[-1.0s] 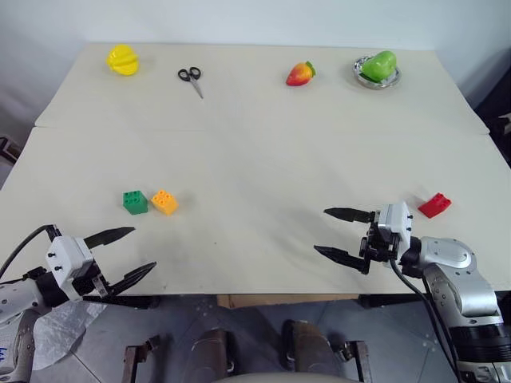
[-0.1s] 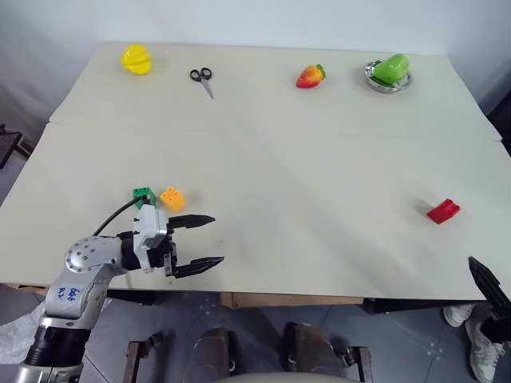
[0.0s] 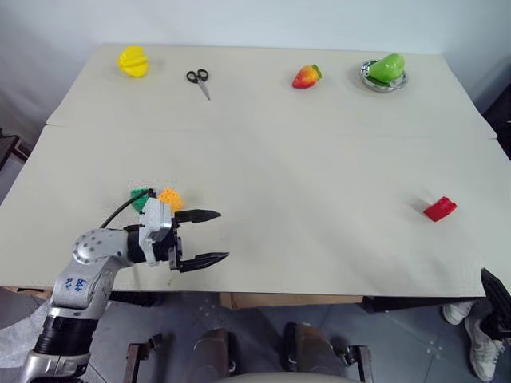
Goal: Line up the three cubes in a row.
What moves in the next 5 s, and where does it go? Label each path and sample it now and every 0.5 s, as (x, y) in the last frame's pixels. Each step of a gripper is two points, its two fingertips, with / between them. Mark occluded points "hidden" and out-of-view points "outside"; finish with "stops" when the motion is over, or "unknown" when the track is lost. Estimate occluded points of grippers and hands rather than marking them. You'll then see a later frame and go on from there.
red toy block: (440, 209) (440, 208) (440, 207) (441, 207) (380, 189) (314, 199) (312, 198) (316, 199) (322, 200) stops
green toy block: (141, 200) (142, 201) (142, 201) (143, 200) (132, 205) (136, 203) (132, 205) (137, 203) (145, 199) stops
orange toy block: (170, 200) (170, 201) (169, 201) (172, 200) (161, 204) (165, 203) (162, 204) (166, 203) (172, 200) stops
left gripper: (221, 215)/(229, 254) (232, 214)/(239, 254) (238, 214)/(245, 255) (235, 215)/(243, 255) (231, 215)/(240, 255) (219, 223)/(230, 260) (188, 225)/(207, 257) (114, 234)/(149, 251) (101, 226)/(142, 234) (109, 202)/(152, 201) (121, 196)/(156, 195)
right gripper: (509, 255)/(482, 268) (482, 226)/(452, 240) (459, 208)/(429, 224) (451, 199)/(421, 216) (382, 180)/(369, 199) (309, 188)/(309, 208) (317, 163)/(319, 196) (338, 174)/(332, 213) (347, 198)/(338, 233) (344, 198)/(335, 235) (339, 199)/(331, 236)

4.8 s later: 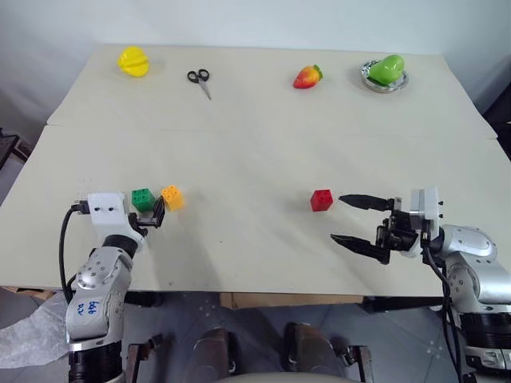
green toy block: (143, 200) (140, 194) (236, 187) (266, 196) (278, 202) stops
orange toy block: (172, 198) (172, 197) hidden (171, 195) (175, 194) (174, 194) (176, 194) (180, 194) (184, 194) (204, 193) (217, 197)
left gripper: (119, 197)/(161, 196) (125, 195)/(149, 192) (230, 173)/(241, 196) (263, 185)/(269, 204) (277, 179)/(276, 208) (180, 186)/(194, 217) (99, 217)/(129, 236) (135, 205)/(158, 222) (172, 194)/(187, 207) (198, 187)/(206, 206) (208, 188)/(211, 212)
right gripper: (339, 198)/(331, 235) (340, 200)/(331, 238) (385, 201)/(367, 239) (383, 211)/(366, 249) (376, 214)/(361, 251) (345, 204)/(335, 243) (321, 203)/(315, 244) (324, 208)/(318, 248) (328, 214)/(320, 253) (341, 217)/(332, 256) (349, 218)/(338, 257)

